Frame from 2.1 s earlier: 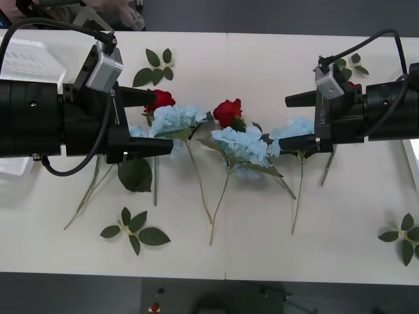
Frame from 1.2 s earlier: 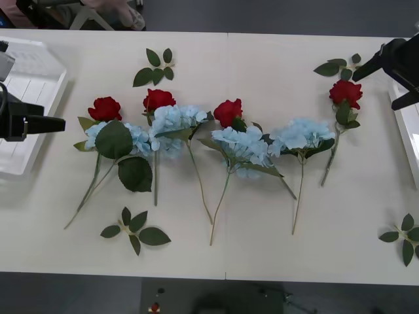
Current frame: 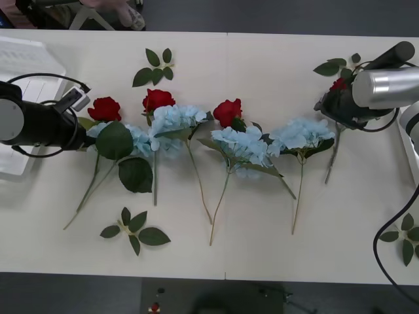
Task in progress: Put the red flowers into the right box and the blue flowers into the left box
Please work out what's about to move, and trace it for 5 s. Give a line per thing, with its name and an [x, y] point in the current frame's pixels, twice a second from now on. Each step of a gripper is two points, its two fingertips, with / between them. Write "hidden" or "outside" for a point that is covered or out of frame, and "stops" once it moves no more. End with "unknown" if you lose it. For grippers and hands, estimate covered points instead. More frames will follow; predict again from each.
red rose: [99, 139] [100, 138] [99, 131] [105, 92] [156, 27] [224, 35] [223, 45] [223, 56] [237, 42] [242, 37] [245, 35]
red rose: [340, 120] [342, 114] [348, 107] hidden hidden hidden hidden hidden hidden hidden hidden
robot's left gripper: [96, 141]/[73, 119] [115, 145]/[92, 127] [105, 134]/[102, 132] [104, 72]/[104, 72] outside outside [240, 12]/[240, 11] [226, 42]/[226, 42] [244, 17]/[244, 17] [247, 13]/[246, 13] [252, 8]/[239, 9]
robot's right gripper: [317, 108]/[346, 124] [325, 114]/[344, 119] [355, 103]/[356, 103] outside outside outside [377, 113]/[409, 91] [302, 112]/[327, 97] [212, 149]/[236, 125] [186, 112]/[206, 98] [197, 107]/[198, 106]

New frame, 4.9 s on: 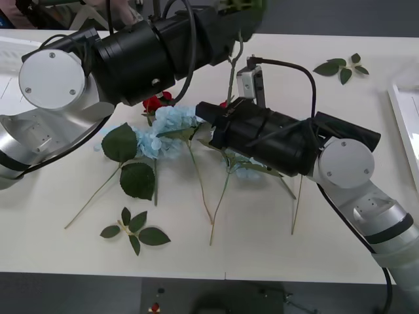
red rose: [240, 34] [266, 37] hidden hidden [412, 101] stops
blue hydrangea: [122, 163] [122, 163] [122, 163] [122, 163] [122, 163] [121, 163] [96, 153] [54, 139] [13, 124] [5, 121] [5, 121]
blue hydrangea: [302, 154] [302, 154] [302, 154] [302, 154] [302, 154] [302, 154] [302, 155] [302, 155] [302, 156] [305, 110] [309, 52]
robot's left gripper: [249, 9]/[241, 9] [259, 6]/[228, 7] [111, 154]/[97, 133] [119, 186]/[104, 165] [120, 187]/[107, 161] [123, 180]/[117, 165] [117, 158]/[117, 157] outside outside [40, 102]/[15, 82] [123, 129]/[101, 119]
robot's right gripper: [197, 106]/[197, 106] [213, 106]/[213, 106] [391, 103]/[391, 103] outside outside [400, 141]/outside [351, 157]/[381, 155] [302, 175]/[332, 173] [296, 177]/[314, 176] [302, 165]/[303, 165] [312, 80]/[312, 80]

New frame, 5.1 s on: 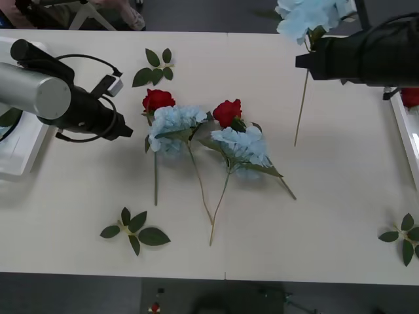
red rose: [249, 140] [249, 140] [249, 140] [249, 140] [249, 140] [249, 140] [249, 140] [249, 140] [249, 140] [249, 141] [264, 126]
blue hydrangea: [310, 41] [280, 38] [250, 35] [238, 34] [236, 33] [201, 27] [107, 23] hidden [13, 84] stops
robot's left gripper: [129, 132]/[107, 122] [107, 53]/[96, 61] [159, 120]/[150, 110] [252, 78]/[234, 69] [249, 76]/[249, 76] [222, 71]/[222, 70] [60, 71]/[60, 71] outside outside [119, 105]/[103, 95] [152, 142]/[132, 126]
robot's right gripper: [300, 62]/[301, 62] [229, 57]/[230, 57] [228, 47]/[228, 47] [223, 43]/[224, 43] [224, 41]/[224, 41] [221, 43]/[230, 40] [229, 81]/[248, 70] [301, 135]/[316, 113] [264, 137]/[278, 118] [246, 148]/[259, 133] [256, 137]/[256, 136]

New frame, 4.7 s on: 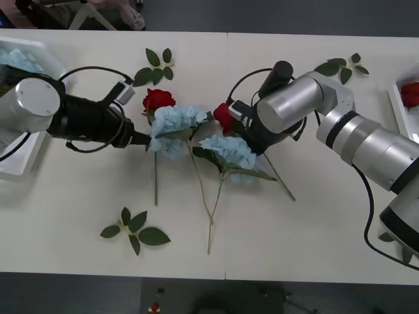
red rose: [157, 134] [157, 134] [157, 134] [150, 128] [185, 90] [231, 45] [263, 43] [268, 44] stops
red rose: [249, 142] [274, 115] [388, 39] hidden hidden hidden hidden hidden hidden hidden hidden
blue hydrangea: [182, 144] [192, 143] [197, 144] stops
blue hydrangea: [230, 173] [237, 171] stops
robot's left gripper: [148, 136]/[130, 121] [161, 137]/[139, 123] [172, 134]/[152, 120] [154, 126]/[152, 125] [166, 82]/[165, 82] outside [279, 4]/[279, 4] stops
robot's right gripper: [249, 146]/[256, 138] [263, 127]/[263, 127] [404, 62]/[405, 61] outside outside outside [405, 92]/outside [340, 94]/[361, 82] [262, 104]/[281, 87] [244, 95]/[256, 85] [244, 87]/[245, 87]

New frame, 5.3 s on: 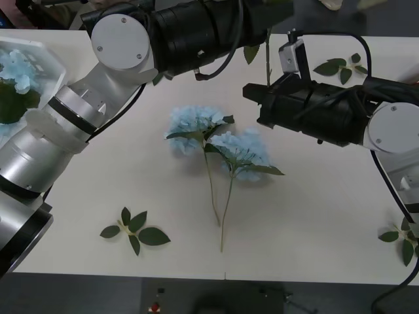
blue hydrangea: [198, 144] [198, 144] [198, 144] [198, 144] [199, 143] [197, 139] [151, 120] [10, 87] [4, 130] [7, 139] [7, 139]
robot's left gripper: [291, 3]/[268, 5] outside [162, 134]/[142, 134] [208, 147]/[179, 162] [218, 136]/[188, 148] [203, 142]/[192, 145] [171, 117]/[170, 117] outside outside outside [118, 85]/[104, 72]
robot's right gripper: [244, 88]/[245, 88] [311, 102]/[312, 102] outside outside outside outside [369, 129]/[389, 134] [312, 155]/[338, 160] [247, 182]/[272, 184] [223, 177]/[247, 181] [227, 190]/[242, 192]

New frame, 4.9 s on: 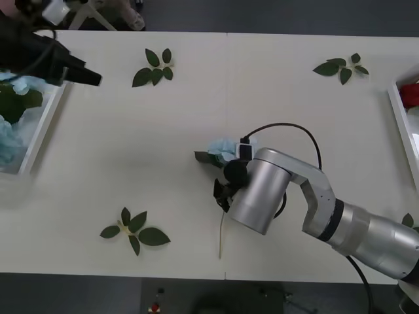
blue hydrangea: [233, 177] [240, 149] [247, 121] [224, 42] [213, 24] [206, 22] [134, 37] [38, 60] hidden hidden hidden
robot's left gripper: [91, 78]/[78, 65] [163, 98]/[150, 76] [150, 120]/[142, 88] [159, 111]/[148, 82] [212, 93]/[202, 81] [208, 81]/[207, 81] [145, 82]/[145, 82] outside outside outside [116, 85]/[102, 65]
robot's right gripper: [223, 189]/[244, 191] [236, 190]/[236, 190] [236, 138]/[237, 138] [216, 36]/[216, 36] [194, 20]/[194, 21] [193, 23]/[194, 23] [185, 26]/[211, 35] [209, 72]/[236, 63] [241, 126]/[250, 101] [235, 137]/[238, 106] [219, 145]/[224, 113]

